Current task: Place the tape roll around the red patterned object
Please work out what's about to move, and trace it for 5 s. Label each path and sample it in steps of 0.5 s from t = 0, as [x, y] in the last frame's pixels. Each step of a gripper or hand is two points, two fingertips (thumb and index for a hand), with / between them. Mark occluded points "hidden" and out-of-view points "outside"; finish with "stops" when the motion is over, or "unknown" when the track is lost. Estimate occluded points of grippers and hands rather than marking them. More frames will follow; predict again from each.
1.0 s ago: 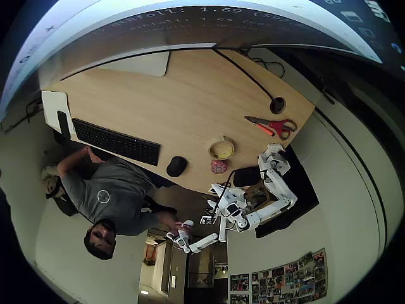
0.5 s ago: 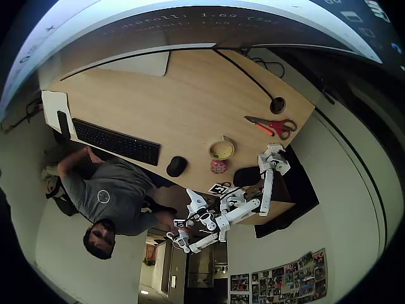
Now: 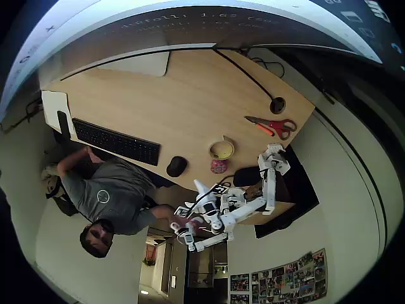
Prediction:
masking tape roll: [221, 149] [221, 149] [221, 149] [221, 149] [221, 149] [223, 149] [228, 151] [227, 168] [221, 185] [216, 184] [214, 180]
white robot gripper: [195, 180]/[185, 202] [235, 152]/[211, 179] [239, 146]/[213, 163] [239, 144]/[216, 157] [237, 145]/[223, 151] [236, 147]/[232, 149] [241, 149]/[237, 151] [241, 165]/[237, 167] [235, 180]/[230, 183] [229, 179]/[224, 183] [227, 175]/[222, 179]
human hand on the right: [192, 221]/[178, 228] [208, 201]/[197, 208] [207, 198]/[196, 201] [207, 197]/[198, 199] [208, 198]/[200, 199] [208, 200]/[201, 203] [208, 206]/[200, 211] [205, 218]/[200, 224] [203, 221]/[198, 228] [200, 220]/[195, 226] [199, 217]/[195, 223]

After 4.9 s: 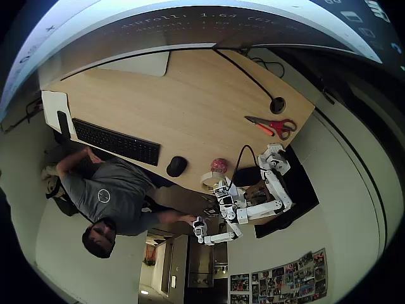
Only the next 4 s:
masking tape roll: [213, 182] [218, 175] [216, 174] [216, 170] [216, 170] [216, 169] [221, 165] stops
white robot gripper: [226, 177]/[221, 181] [232, 170]/[227, 174] [229, 170]/[223, 174] [229, 169]/[219, 174] [230, 169]/[218, 174] [234, 167]/[221, 174] [240, 165]/[225, 172] [224, 179]/[214, 188] [212, 186]/[207, 199]
human hand on the left: [92, 151]/[104, 161] [92, 151]/[104, 161] [92, 151]/[104, 161] [92, 151]/[104, 161] [92, 151]/[104, 161] [92, 151]/[104, 161] [92, 151]/[104, 161] [93, 153]/[106, 161] [123, 166]/[130, 172]
human hand on the right: [198, 218]/[194, 224] [202, 213]/[197, 219] [202, 212]/[197, 216] [202, 212]/[197, 214] [203, 213]/[197, 215] [205, 210]/[201, 212] [209, 213]/[201, 217] [202, 222]/[189, 229] [199, 224]/[185, 232]

